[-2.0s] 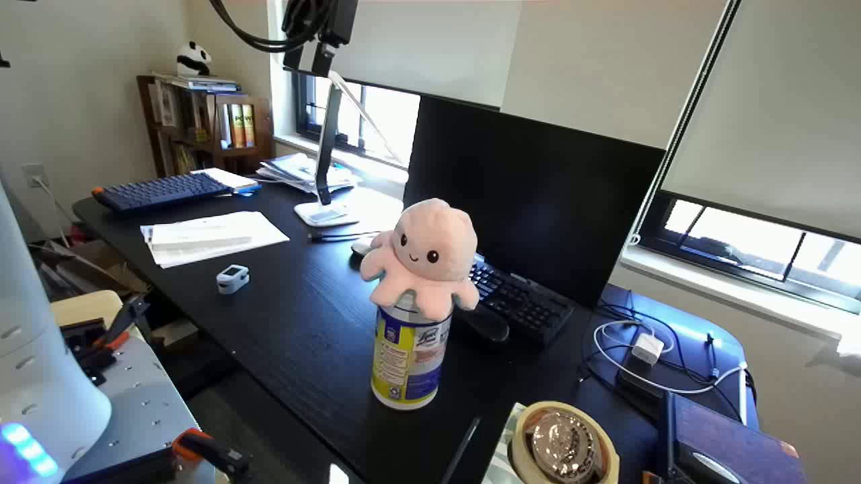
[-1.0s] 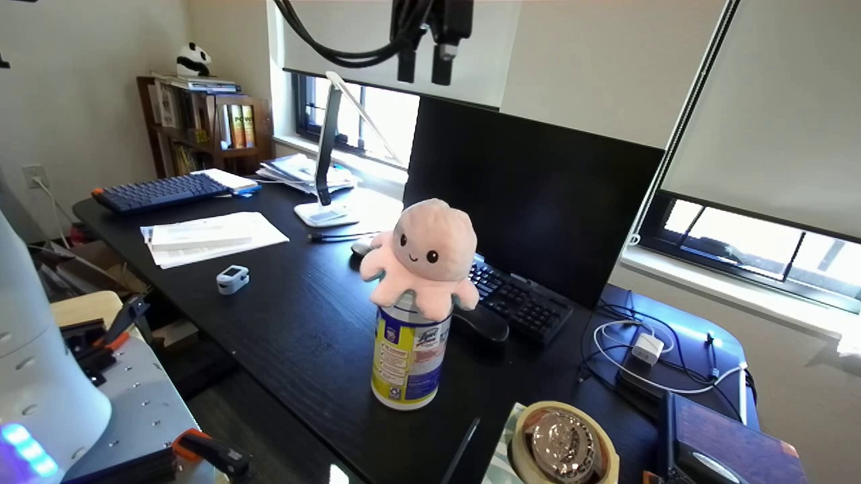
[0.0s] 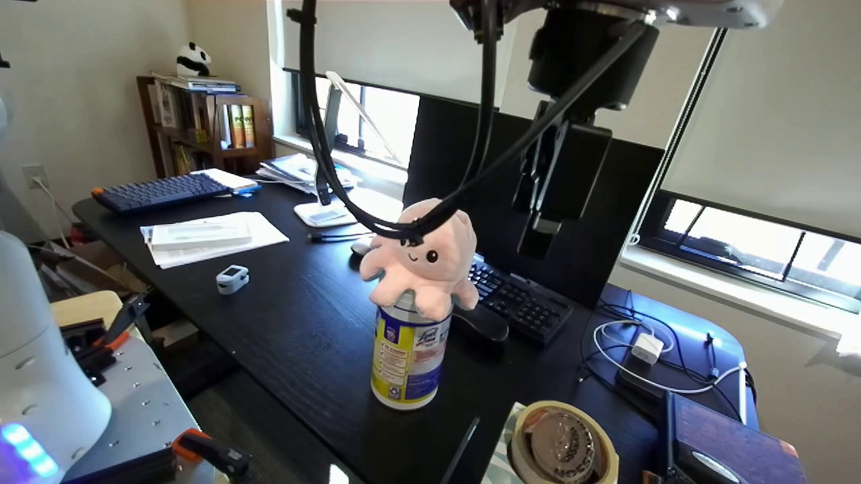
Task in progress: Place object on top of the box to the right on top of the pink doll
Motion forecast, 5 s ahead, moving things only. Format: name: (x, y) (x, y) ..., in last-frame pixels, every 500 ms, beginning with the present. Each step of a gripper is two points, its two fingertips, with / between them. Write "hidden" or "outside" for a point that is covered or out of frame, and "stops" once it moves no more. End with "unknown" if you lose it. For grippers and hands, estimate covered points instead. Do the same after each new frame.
black robot gripper: (521, 212)/(531, 257) (529, 226)/(531, 273) (552, 266)/(553, 319) (543, 306)/(526, 351) (535, 345)/(498, 383) (530, 371)/(480, 405) (525, 415)/(472, 452) (527, 431)/(476, 464) (530, 437)/(477, 471) (527, 440)/(475, 472) (521, 445)/(489, 465)

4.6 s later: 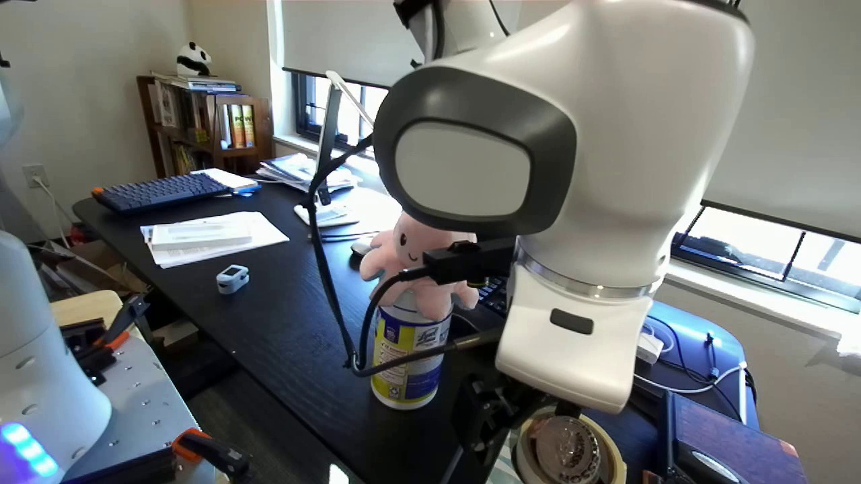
beige masking tape roll: (569, 457) (561, 454) (555, 441) (562, 420) (560, 388) (546, 295) (530, 167) (473, 139) (434, 168) (428, 199) (428, 207)
gray translucent cup: (564, 454) (554, 451) (558, 442) (581, 421) (579, 385) (573, 283) (571, 142) (505, 118) (457, 151) (448, 181) (447, 185)
black robot gripper: (526, 441)/(475, 472) (519, 446)/(493, 463) (521, 444)/(509, 454) (535, 428)/(525, 440) (531, 394)/(519, 405) (524, 301)/(514, 313) (524, 176)/(519, 190) (473, 147)/(473, 161) (438, 174)/(440, 187) (434, 205)/(437, 219) (432, 212)/(437, 231)

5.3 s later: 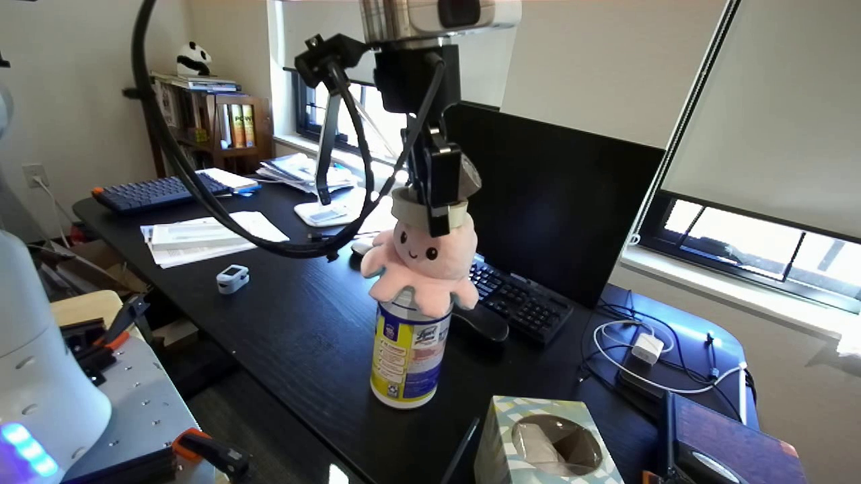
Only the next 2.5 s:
gray translucent cup: (448, 184) (446, 183) (436, 186) stops
black robot gripper: (430, 211)/(439, 235) (422, 199)/(446, 240) (418, 200)/(440, 243) (414, 180)/(436, 221) (409, 87)/(428, 109) (405, 0)/(422, 5)

